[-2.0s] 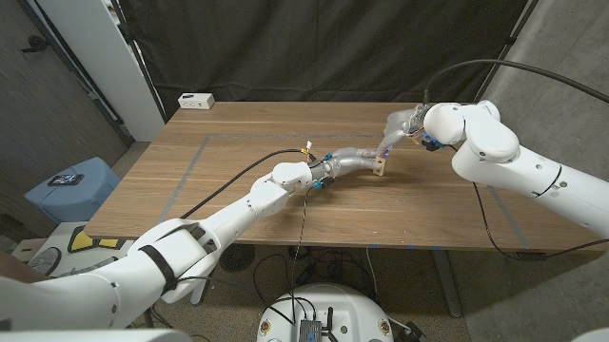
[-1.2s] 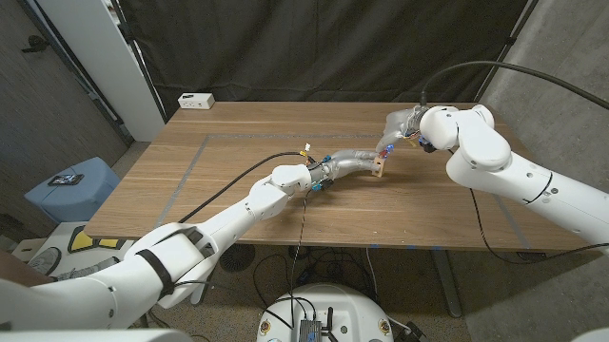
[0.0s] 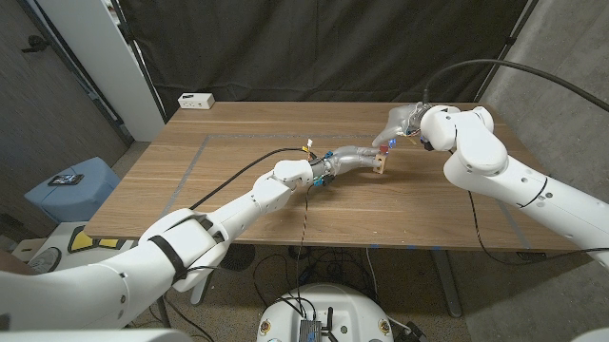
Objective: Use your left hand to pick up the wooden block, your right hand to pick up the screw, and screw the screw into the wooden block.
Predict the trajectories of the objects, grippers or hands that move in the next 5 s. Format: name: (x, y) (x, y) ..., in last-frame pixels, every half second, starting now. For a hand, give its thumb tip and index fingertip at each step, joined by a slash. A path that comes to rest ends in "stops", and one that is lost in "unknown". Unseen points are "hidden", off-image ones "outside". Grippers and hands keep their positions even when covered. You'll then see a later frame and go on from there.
wooden block with holes: (380, 163) (380, 162) (378, 161) (376, 158) (376, 156) (377, 154) (375, 153) (375, 150) stops
red screw: (383, 150) (383, 149) (382, 147) (379, 144) (379, 143) (380, 141) (378, 140) (378, 137) stops
left hand: (378, 163)/(379, 152) (378, 162)/(379, 151) (376, 161)/(377, 150) (373, 159)/(374, 147) (373, 157)/(375, 145) (375, 155)/(376, 143) (373, 153)/(375, 143) (372, 152)/(374, 141) stops
right hand: (374, 144)/(391, 143) (379, 141)/(395, 141) (381, 137)/(396, 138) (383, 133)/(397, 134) (385, 130)/(399, 132) (386, 126)/(400, 129) (389, 122)/(400, 129) (391, 118)/(401, 128) (393, 116)/(398, 128) (392, 117)/(395, 129) (391, 117)/(393, 128)

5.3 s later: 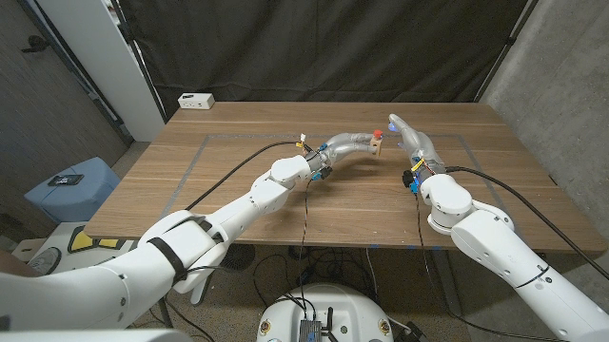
right hand: (391, 117)/(392, 127) (390, 118)/(389, 129) (389, 120)/(387, 131) (388, 122)/(385, 133) (386, 123)/(383, 134) (384, 124)/(381, 134) stops

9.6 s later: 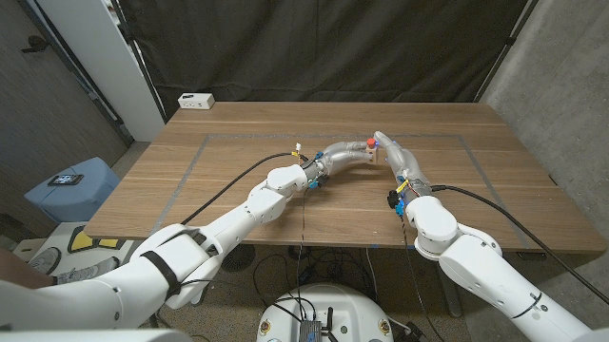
right hand: (377, 134)/(376, 143) (377, 135)/(376, 143) (376, 136)/(375, 143) (374, 137)/(375, 144) (375, 137)/(375, 145) (381, 137)/(381, 145) (385, 136)/(387, 144) (385, 133)/(388, 142) (382, 131)/(385, 140) (377, 131)/(381, 140) (374, 133)/(378, 142)

